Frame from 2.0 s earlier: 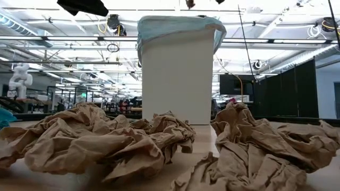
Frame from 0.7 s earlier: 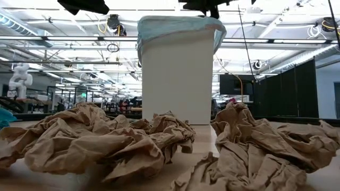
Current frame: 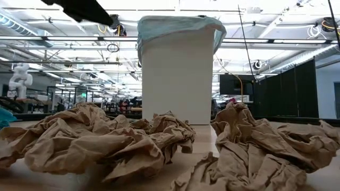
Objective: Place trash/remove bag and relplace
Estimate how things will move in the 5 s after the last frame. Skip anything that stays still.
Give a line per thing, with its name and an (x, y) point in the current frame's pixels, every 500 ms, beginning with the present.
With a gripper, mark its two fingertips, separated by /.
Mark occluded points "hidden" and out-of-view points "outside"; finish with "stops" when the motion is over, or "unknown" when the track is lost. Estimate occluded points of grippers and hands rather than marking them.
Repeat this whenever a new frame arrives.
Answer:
robot's left gripper: (112, 25)/(108, 21) (112, 77)/(107, 75) (124, 70)/(120, 68) (134, 62)/(130, 60) (128, 67)/(124, 64) (109, 78)/(103, 77) (111, 73)/(106, 72) (117, 65)/(112, 63) (117, 65)/(113, 62) (114, 64)/(109, 62) (117, 65)/(112, 63)
robot's right gripper: outside (186, 5)/(189, 18) (184, 78)/(190, 83) (178, 106)/(185, 107) (176, 129)/(180, 129) (164, 81)/(164, 81) outside (183, 6)/(183, 6) (180, 4)/(183, 10) outside/(179, 4) outside

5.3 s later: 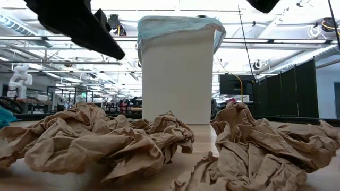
large crumpled brown paper: (96, 142) (96, 142) (96, 142) (103, 145) (115, 149) (126, 154) (138, 150) (183, 135) (204, 75) (190, 16) (171, 2)
crumpled brown paper: (258, 151) (258, 151) (258, 151) (262, 151) (269, 152) (276, 152) (277, 152) (296, 143) (304, 140) stops
robot's left gripper: (121, 56)/(116, 52) (76, 64)/(54, 51) (100, 86)/(86, 80) (88, 123)/(72, 122) (76, 86)/(47, 71) (122, 72)/(64, 56) (109, 129)/(35, 151) (157, 121)/(155, 124) (173, 66)/(173, 66) outside outside
robot's right gripper: outside outside outside outside outside outside outside/(215, 0) outside/(212, 3) outside/(213, 4) (220, 8)/(219, 16) (228, 18)/(227, 25)

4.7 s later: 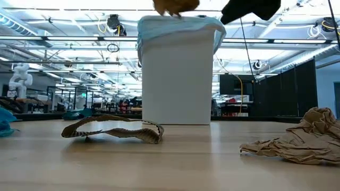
large crumpled brown paper: (176, 3) (168, 1) hidden hidden hidden hidden hidden hidden hidden hidden hidden
crumpled brown paper: (304, 140) (304, 140) (304, 140) (304, 140) (304, 140) (304, 140) (304, 140) (304, 140) (305, 142) (279, 85) (245, 7)
robot's left gripper: outside outside outside (162, 16)/(162, 16) (166, 19)/(166, 19) (163, 11)/(164, 10) outside outside outside outside outside
robot's right gripper: (224, 16)/(224, 23) (230, 14)/(230, 22) (220, 28)/(221, 35) (215, 19)/(216, 28) (216, 18)/(217, 27) (233, 31)/(231, 40) (302, 13)/(282, 35) outside/(307, 105) (321, 123)/(299, 129) (281, 123)/(280, 124) outside

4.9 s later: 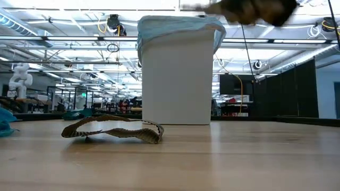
crumpled brown paper: (245, 7) hidden (189, 3) hidden hidden hidden hidden hidden hidden hidden hidden
robot's right gripper: (223, 10)/(223, 10) outside outside (182, 7)/(184, 9) (181, 4)/(185, 10) outside outside outside/(317, 35) outside outside (288, 96)/(286, 98)

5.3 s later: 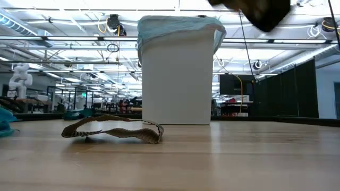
brown paper wad: (244, 4) hidden hidden (187, 5) (184, 6) (183, 8) (182, 9) (181, 11) (179, 11) (176, 10) hidden
robot's right gripper: outside outside (183, 5)/(183, 5) (182, 5)/(184, 9) (182, 5)/(185, 10) (182, 2)/(185, 7) (185, 16)/(188, 21) (183, 13)/(186, 18) (183, 16)/(186, 21) (174, 11)/(177, 16) (173, 16)/(176, 20)

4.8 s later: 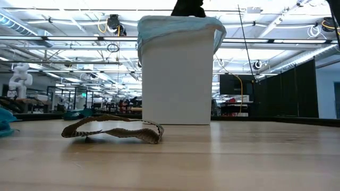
corrugated cardboard sleeve: (113, 129) (113, 129) (113, 129) (113, 129) (113, 129) (119, 129) (125, 129) stops
robot's left gripper: outside outside (105, 4)/(100, 1) (96, 67)/(91, 67) (81, 99)/(76, 99) (59, 129)/(54, 131) (108, 114)/(105, 115) (104, 101)/(101, 102) (115, 85)/(112, 85) (104, 100)/(100, 100) (127, 58)/(127, 59)
robot's right gripper: (172, 18)/(175, 22) outside outside outside (195, 17)/(196, 29) (200, 26)/(201, 39) (197, 29)/(199, 41) (197, 32)/(198, 43) (195, 35)/(196, 45) (193, 39)/(195, 48) (192, 40)/(194, 49)

